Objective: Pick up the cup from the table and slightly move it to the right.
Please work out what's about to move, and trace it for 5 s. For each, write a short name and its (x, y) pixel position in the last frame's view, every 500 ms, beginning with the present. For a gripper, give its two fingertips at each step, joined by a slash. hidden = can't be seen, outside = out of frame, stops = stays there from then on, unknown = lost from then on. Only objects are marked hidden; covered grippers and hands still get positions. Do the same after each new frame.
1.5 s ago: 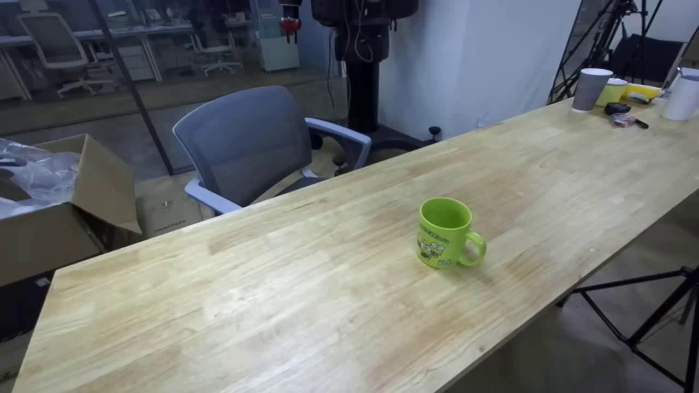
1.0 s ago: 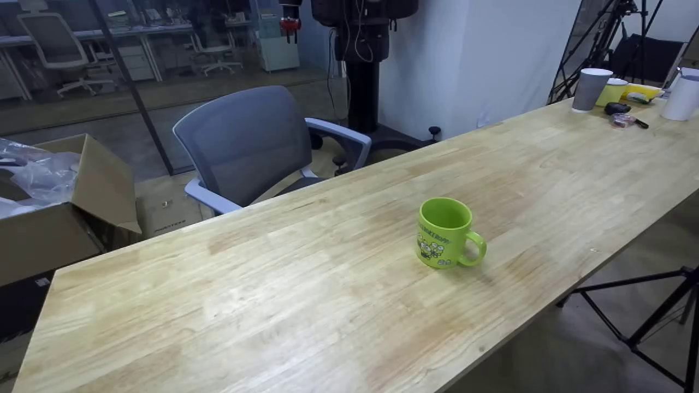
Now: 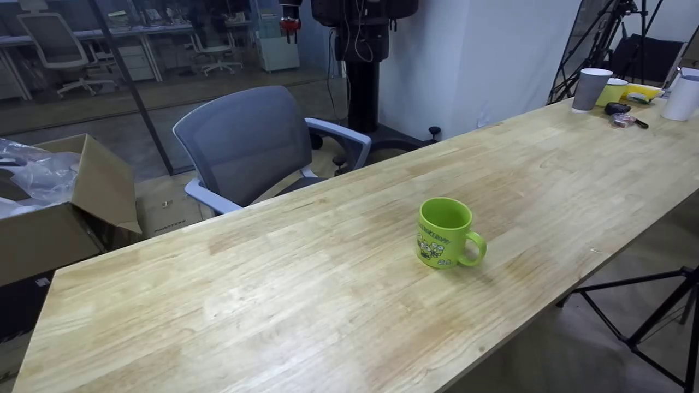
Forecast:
gripper: outside outside outside (464, 39)/(410, 53) (439, 96)/(388, 113) (429, 125)/(379, 147) (439, 144)/(390, 168) (449, 155)/(402, 180) (449, 155)/(402, 180) (459, 197)/(415, 224) (454, 229)/(413, 256)

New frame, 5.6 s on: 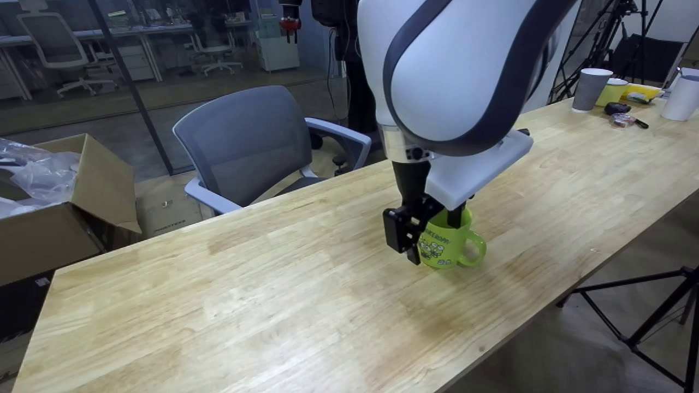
green printed mug: (449, 234) (449, 234) (449, 234) (449, 234) (449, 234) (452, 234) (455, 230) (445, 219) (459, 209) (483, 198) (497, 189)
gripper: (453, 230)/(415, 260) (441, 223)/(408, 254) (437, 217)/(406, 248) (441, 217)/(410, 245) (440, 228)/(420, 243) (437, 236)/(433, 239) (437, 232)/(433, 235) (427, 221)/(423, 224) (440, 211)/(437, 214) (466, 198)/(463, 201) (481, 188)/(478, 190)

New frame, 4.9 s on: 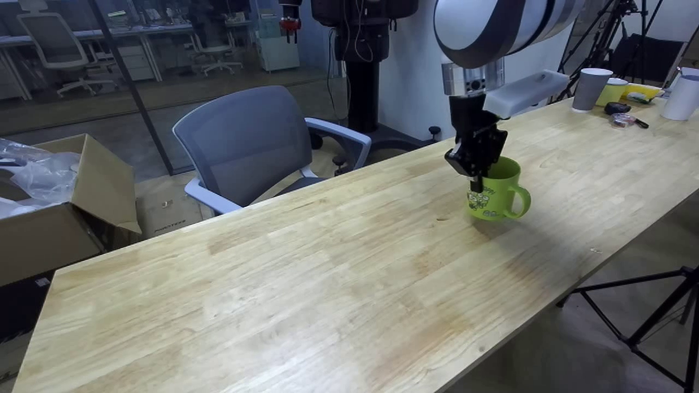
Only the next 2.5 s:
green printed mug: (497, 189) (495, 192) (504, 196) (510, 199) stops
gripper: (481, 189)/(478, 191) (479, 190)/(476, 192) (488, 197)/(484, 198) (498, 195)/(495, 196) (498, 196)/(495, 198) (501, 196)/(490, 201)

